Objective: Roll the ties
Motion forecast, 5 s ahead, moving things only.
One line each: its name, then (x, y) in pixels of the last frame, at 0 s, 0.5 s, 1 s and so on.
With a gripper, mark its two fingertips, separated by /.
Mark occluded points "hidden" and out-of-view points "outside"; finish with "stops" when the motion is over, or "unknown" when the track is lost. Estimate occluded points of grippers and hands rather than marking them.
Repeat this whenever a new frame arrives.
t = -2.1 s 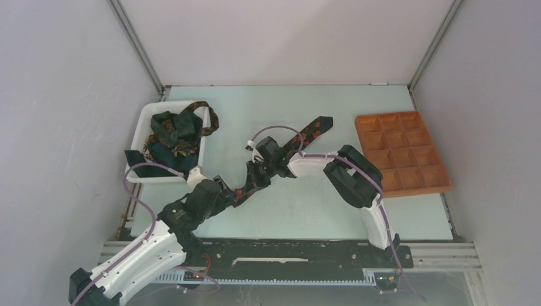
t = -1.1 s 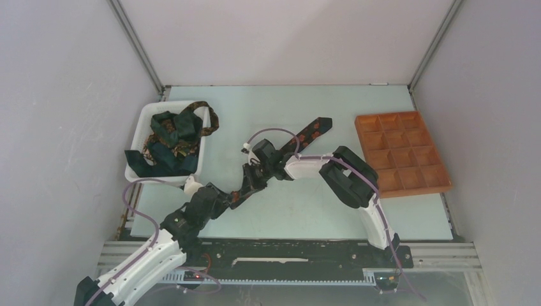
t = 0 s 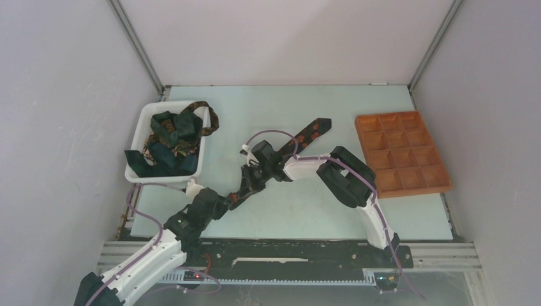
robot's left gripper: (230, 201)/(230, 201) (228, 199)/(228, 199) (226, 200)/(226, 200) (226, 200)/(226, 200) (229, 197)/(229, 197) (233, 194)/(233, 194) (235, 193)/(235, 193) (231, 192)/(244, 185) (234, 191)/(244, 186) (237, 190)/(239, 189) (239, 190)/(239, 190)
robot's right gripper: (239, 198)/(239, 198) (237, 188)/(241, 188) (234, 197)/(234, 197) (234, 200)/(234, 200) (233, 201)/(233, 201) (235, 200)/(235, 200) (244, 198)/(244, 198) (250, 193)/(250, 193) (247, 190)/(249, 190) (247, 188)/(250, 187) (244, 185)/(248, 185)

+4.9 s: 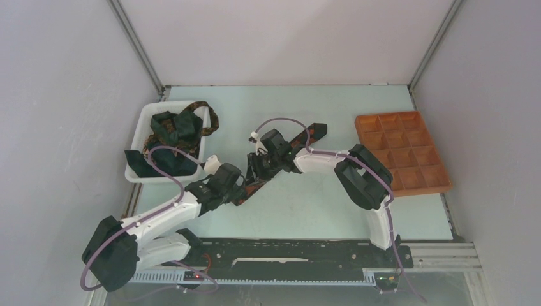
robot's left gripper: (238, 190)/(238, 190) (239, 190)/(239, 190) (232, 191)/(240, 187) (214, 199)/(232, 187) (225, 209)/(235, 199) (232, 202)/(238, 192) (231, 207)/(237, 197) (234, 201)/(237, 197) (235, 197)/(235, 197) (230, 199)/(230, 199) (228, 201)/(228, 201)
robot's right gripper: (244, 186)/(249, 185) (242, 189)/(246, 189) (244, 191)/(245, 191) (244, 191)/(245, 191) (245, 191)/(245, 191) (245, 191)/(245, 191) (245, 191)/(246, 190) (245, 190)/(246, 190) (244, 189)/(248, 188) (238, 186)/(239, 186) (236, 194)/(236, 194)

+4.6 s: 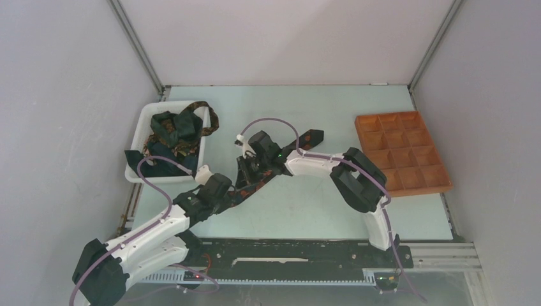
robot's left gripper: (229, 200)/(229, 200) (228, 201)/(228, 201) (227, 202)/(227, 202) (226, 203)/(226, 203) (223, 204)/(223, 204) (225, 202)/(225, 202) (229, 199)/(229, 199) (231, 198)/(231, 198) (230, 197)/(241, 194) (231, 197)/(246, 192) (230, 196)/(246, 190)
robot's right gripper: (236, 189)/(236, 189) (235, 194)/(235, 194) (234, 196)/(234, 196) (231, 199)/(231, 199) (226, 204)/(226, 204) (227, 204)/(227, 204) (235, 203)/(235, 203) (246, 193)/(246, 193) (248, 190)/(249, 190) (248, 187)/(249, 187) (243, 188)/(247, 188)

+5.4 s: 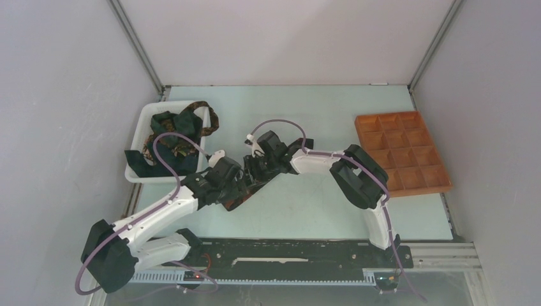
robot's left gripper: (228, 195)/(245, 190) (218, 195)/(235, 188) (214, 204)/(230, 196) (214, 207)/(230, 199) (216, 208)/(230, 199) (215, 209)/(228, 198) (220, 209)/(230, 196) (224, 205)/(232, 194) (229, 200)/(233, 195) stops
robot's right gripper: (241, 188)/(246, 188) (235, 190)/(240, 188) (225, 191)/(226, 191) (229, 195)/(230, 195) (233, 194)/(234, 194) (236, 193)/(236, 193) (237, 193)/(237, 193) (237, 193)/(237, 193) (237, 193)/(237, 193) (240, 192)/(241, 192) (245, 187)/(247, 187)

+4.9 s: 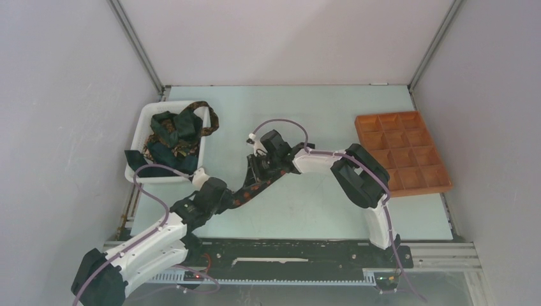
robot's left gripper: (229, 200)/(232, 197) (219, 204)/(223, 201) (216, 202)/(220, 201) (216, 200)/(221, 199) (221, 198)/(225, 197) (227, 195)/(236, 195) (234, 194)/(245, 193) (232, 192)/(248, 190) (216, 189)/(239, 183) (209, 199)/(232, 191) (210, 208)/(227, 197)
robot's right gripper: (244, 187)/(246, 187) (250, 184)/(252, 184) (256, 180)/(265, 179) (263, 172)/(276, 173) (279, 161)/(292, 164) (279, 161)/(293, 164) (280, 160)/(293, 164) (280, 161)/(293, 164) (277, 160)/(290, 162) (267, 169)/(280, 169) (253, 186)/(262, 184)

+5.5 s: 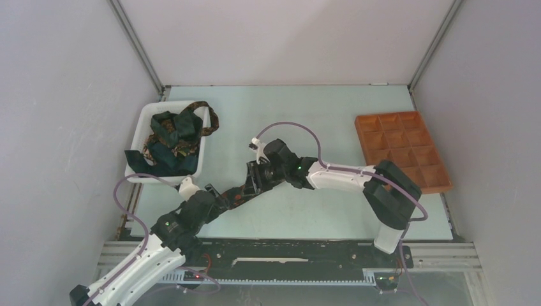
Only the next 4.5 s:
robot's left gripper: (211, 210)/(226, 200) (210, 209)/(226, 199) (211, 208)/(227, 198) (216, 207)/(231, 196) (221, 206)/(235, 195) (225, 201)/(236, 192) (229, 198)/(234, 194) (229, 197)/(233, 195) (224, 198)/(228, 195) (215, 196)/(220, 195)
robot's right gripper: (242, 194)/(248, 192) (233, 191)/(236, 191) (235, 195)/(236, 195) (236, 195)/(237, 195) (238, 195)/(238, 194) (239, 195)/(239, 195) (240, 194)/(240, 194) (243, 190)/(244, 190) (260, 175)/(260, 175) (270, 171)/(270, 171)

